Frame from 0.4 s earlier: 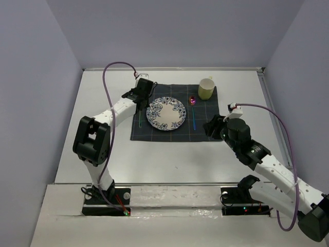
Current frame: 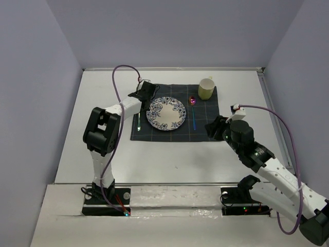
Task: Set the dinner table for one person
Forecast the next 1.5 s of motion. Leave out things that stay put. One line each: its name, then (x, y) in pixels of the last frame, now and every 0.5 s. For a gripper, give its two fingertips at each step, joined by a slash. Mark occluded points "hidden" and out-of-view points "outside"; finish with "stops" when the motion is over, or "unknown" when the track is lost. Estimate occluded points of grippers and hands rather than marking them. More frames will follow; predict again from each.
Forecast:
robot's left gripper: (140, 108)/(140, 108) (136, 108)/(144, 108) (126, 83)/(143, 81) (104, 92)/(123, 90)
robot's right gripper: (206, 125)/(214, 125) (205, 125)/(214, 126) (209, 120)/(224, 121) (228, 118)/(244, 118)

